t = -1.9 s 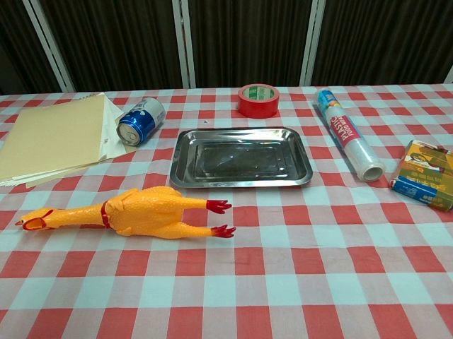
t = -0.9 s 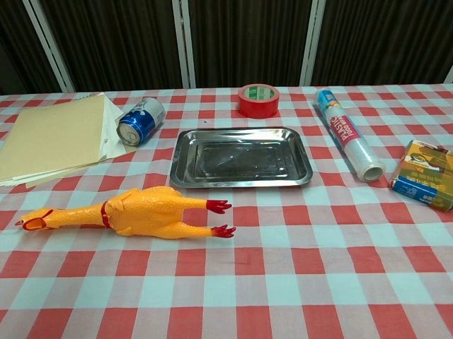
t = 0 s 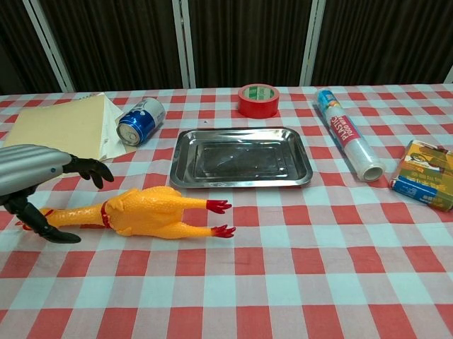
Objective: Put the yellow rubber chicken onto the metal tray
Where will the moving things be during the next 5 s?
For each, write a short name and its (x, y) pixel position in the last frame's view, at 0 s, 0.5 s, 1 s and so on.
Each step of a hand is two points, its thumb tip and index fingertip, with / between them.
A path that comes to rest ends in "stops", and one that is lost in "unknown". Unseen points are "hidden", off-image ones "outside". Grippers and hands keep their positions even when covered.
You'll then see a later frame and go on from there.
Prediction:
yellow rubber chicken: (134, 214) (134, 214) (137, 209) (138, 182) (127, 113) (177, 120) (201, 107) (224, 102) (255, 99) (293, 105) (309, 104)
left robot hand: (79, 239)/(112, 179) (117, 235)/(133, 192) (115, 225)/(124, 196) (120, 196)/(122, 167) (103, 129)/(101, 88) (145, 126)/(166, 88) (169, 111)/(188, 72) (192, 104)/(212, 65) (224, 103)/(243, 64) (262, 109)/(280, 69) (276, 108)/(295, 67)
right robot hand: outside outside outside outside outside outside (415, 143)/(357, 90) (391, 136)/(339, 89) (362, 131)/(322, 90) (348, 126)/(317, 82) (346, 131)/(325, 84)

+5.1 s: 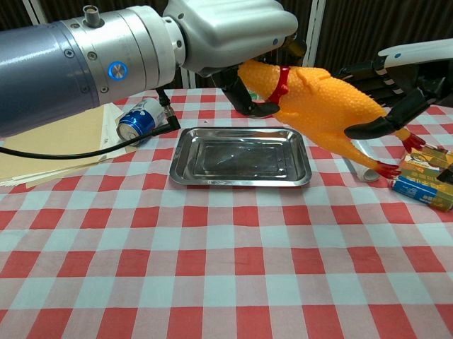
yellow rubber chicken: (311, 104) (311, 104) (311, 105) (311, 106) (312, 105) (317, 107) (319, 106) (317, 106) (322, 107) (325, 107) (322, 109)
left robot hand: (278, 107)/(297, 67) (277, 111)/(295, 70) (276, 112)/(294, 70) (277, 111)/(296, 70) (279, 109)/(298, 69) (284, 112)/(303, 71) (285, 112)/(304, 71) (284, 109)/(303, 70) (288, 109)/(307, 70) (292, 113)/(310, 74) (290, 114)/(308, 76)
right robot hand: (345, 132)/(327, 85) (340, 126)/(331, 86) (339, 124)/(333, 87) (347, 131)/(332, 88) (353, 134)/(331, 88) (350, 130)/(339, 89) (351, 127)/(343, 89) (359, 132)/(343, 89) (363, 135)/(345, 89) (364, 129)/(347, 88) (372, 137)/(347, 90)

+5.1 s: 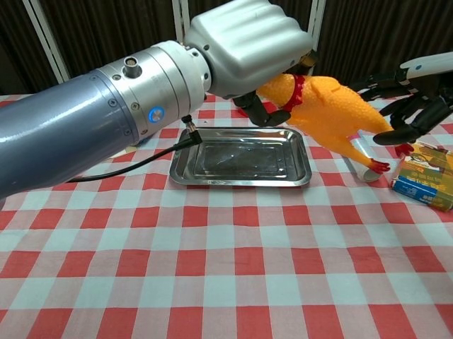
yellow rubber chicken: (321, 109) (323, 108) (334, 107) (333, 98) (330, 98) (319, 93) (287, 88) (237, 87) (225, 101) (241, 123) (236, 147)
left robot hand: (290, 114)/(308, 76) (291, 112)/(309, 75) (299, 112)/(316, 73) (296, 110)/(313, 71) (295, 108)/(312, 69) (286, 103)/(302, 63) (255, 99)/(267, 59) (211, 99)/(216, 61) (205, 113)/(206, 79) (224, 135)/(222, 104) (219, 146)/(226, 103)
right robot hand: (374, 139)/(347, 90) (371, 142)/(345, 90) (360, 135)/(354, 92) (355, 124)/(356, 85) (363, 134)/(358, 81) (382, 138)/(364, 71) (412, 127)/(388, 64) outside outside outside outside

